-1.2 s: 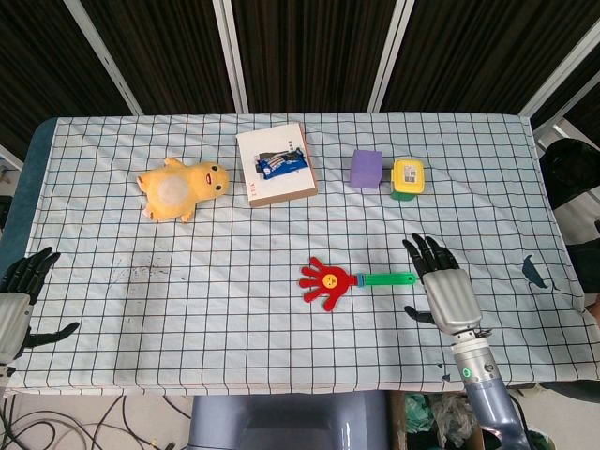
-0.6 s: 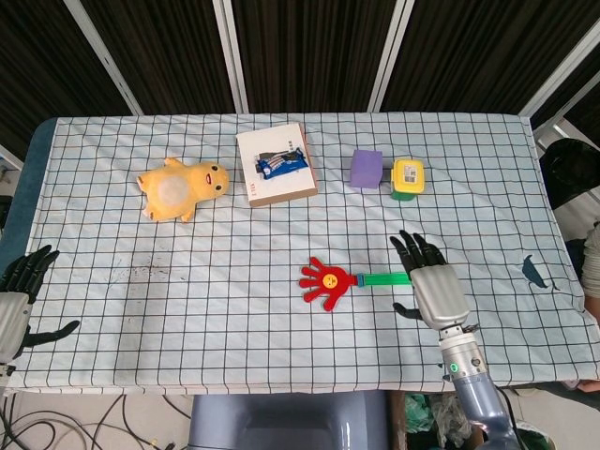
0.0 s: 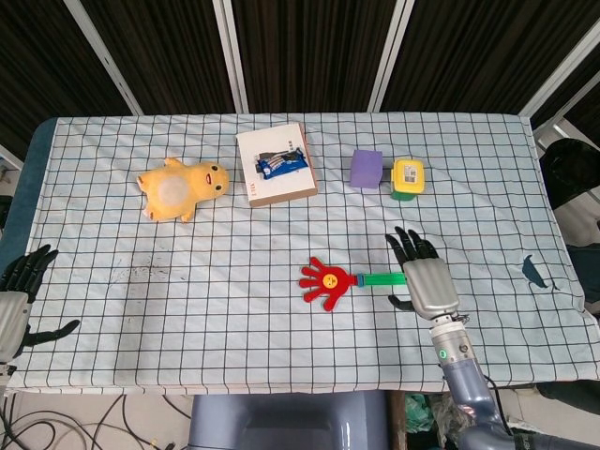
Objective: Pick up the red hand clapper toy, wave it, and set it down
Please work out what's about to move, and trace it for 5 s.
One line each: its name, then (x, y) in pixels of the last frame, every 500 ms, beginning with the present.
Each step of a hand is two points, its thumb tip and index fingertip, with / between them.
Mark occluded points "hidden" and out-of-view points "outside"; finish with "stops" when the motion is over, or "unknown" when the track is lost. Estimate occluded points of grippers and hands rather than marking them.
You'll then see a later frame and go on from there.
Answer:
red hand clapper toy: (352, 282) (352, 282) (352, 282) (352, 282) (352, 282) (349, 281) (348, 280) (346, 277) (334, 259) (340, 246) (357, 252)
right robot hand: (389, 296)/(386, 235) (376, 290)/(372, 260) (367, 292)/(365, 264) (362, 290)/(362, 269) (358, 288)/(358, 272) (356, 287)/(356, 272) (354, 286)/(354, 271) (351, 285)/(352, 268) (338, 271)/(340, 253) (346, 261)/(347, 243) (362, 264)/(364, 246)

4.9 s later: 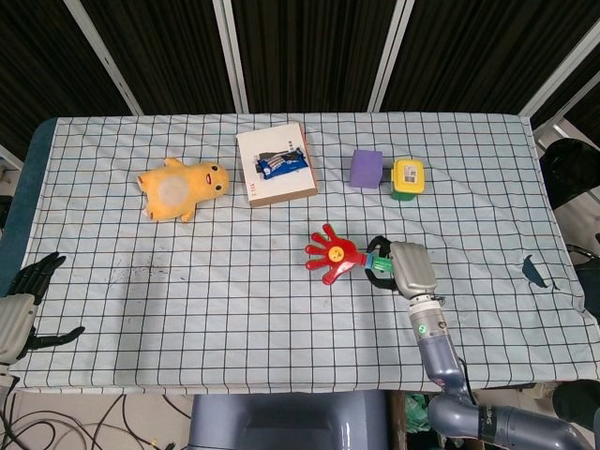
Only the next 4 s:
red hand clapper toy: (361, 260) (345, 232) (355, 233) (364, 250) (345, 242) (358, 260) (363, 269) (373, 273) (377, 275)
right robot hand: (367, 270)/(368, 251) (351, 248)/(353, 230) (362, 251)/(364, 232) (371, 263)/(373, 244) (352, 257)/(355, 238) (365, 272)/(366, 253) (368, 279)/(369, 261) (379, 282)/(378, 263) (387, 287)/(388, 246)

